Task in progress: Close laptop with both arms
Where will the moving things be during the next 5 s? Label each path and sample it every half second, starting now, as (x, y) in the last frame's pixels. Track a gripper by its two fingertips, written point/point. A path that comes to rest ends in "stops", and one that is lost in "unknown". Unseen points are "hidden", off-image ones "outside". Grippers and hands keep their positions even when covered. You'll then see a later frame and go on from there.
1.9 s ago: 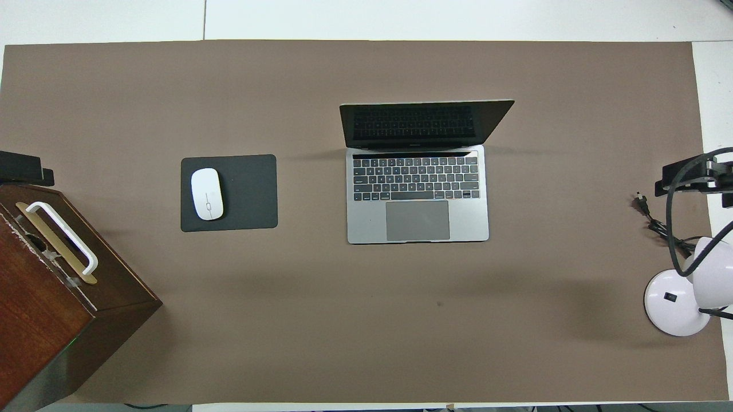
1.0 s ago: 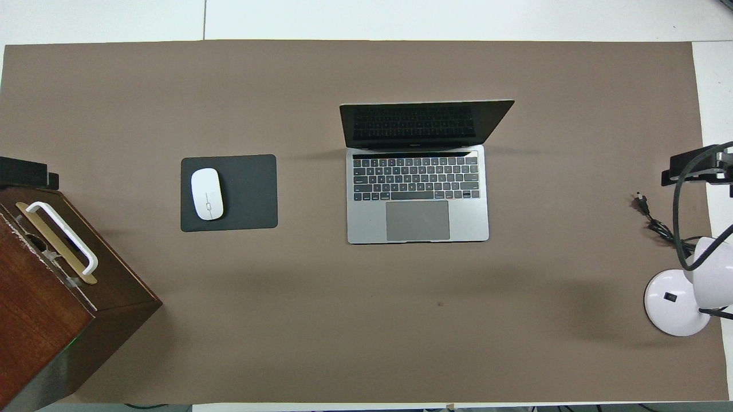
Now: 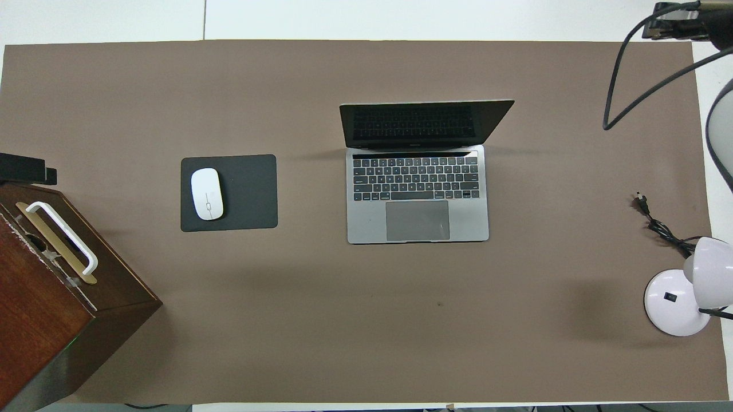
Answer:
robot's left gripper: (47, 175)/outside (65, 165)/(0, 167) (75, 161)/(10, 162) (74, 164)/(58, 165) (159, 165)/(158, 165) (235, 190)/(235, 190) (296, 193)/(296, 193) (338, 197)/(338, 197) (342, 196)/(342, 196) (354, 205)/(354, 204) (362, 216)/(362, 216)
robot's right gripper: (657, 30)/(646, 29) outside outside (459, 1)/(458, 1) (433, 25)/(433, 25) (431, 47)/(430, 47) (435, 68)/(435, 68) (442, 84)/(442, 84) (436, 97)/(435, 97) (439, 106)/(438, 106) (439, 107)/(439, 107)

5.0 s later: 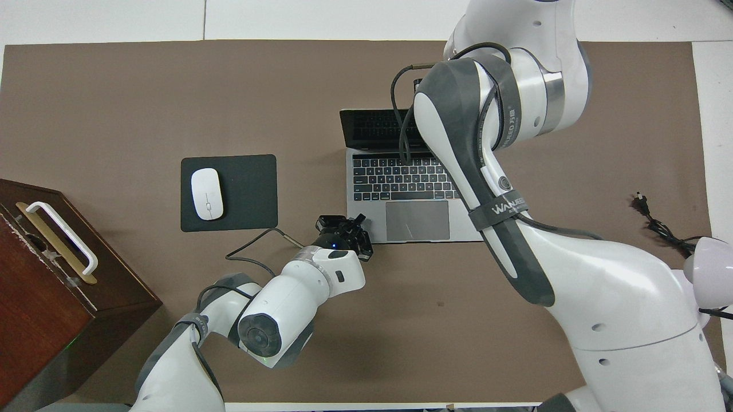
silver laptop: (420, 174) (420, 178) (420, 186) (419, 193) stops
robot's right gripper: (439, 107)/(439, 107) (439, 112)/(439, 112) (437, 130)/(437, 130) (428, 139)/(428, 139) (422, 149)/(421, 149) (416, 159)/(416, 159) (407, 170)/(407, 170) (405, 179)/(405, 179) (406, 180)/(405, 180) (409, 178)/(409, 178) (424, 168)/(424, 168)

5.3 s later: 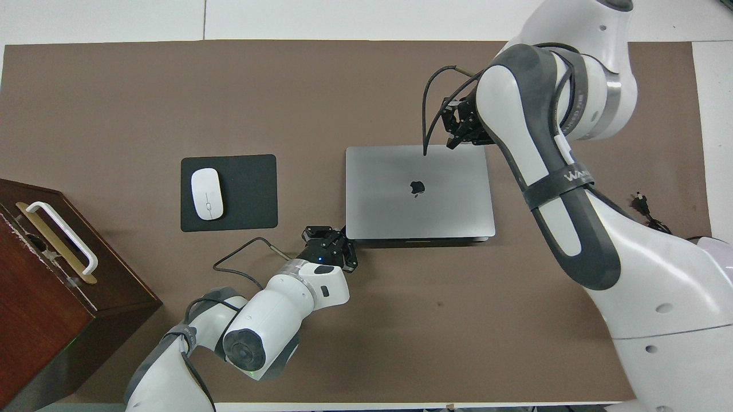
robot's left gripper: (348, 226)/(347, 226) (322, 225)/(321, 225) (271, 235)/(271, 235) (226, 232)/(209, 223) (160, 212)/(103, 197) (80, 184)/(15, 176) (54, 169)/outside (64, 176)/(1, 170) (63, 178)/(0, 172) stops
robot's right gripper: (450, 144)/(450, 144) (509, 100)/(509, 100) (604, 70)/(604, 70) (672, 98)/(671, 98) (650, 163)/(649, 163) (685, 192)/(670, 190) (719, 166)/(658, 158) (725, 164)/(660, 158) outside/(669, 158) (724, 167)/(661, 165) (721, 186)/(657, 185)

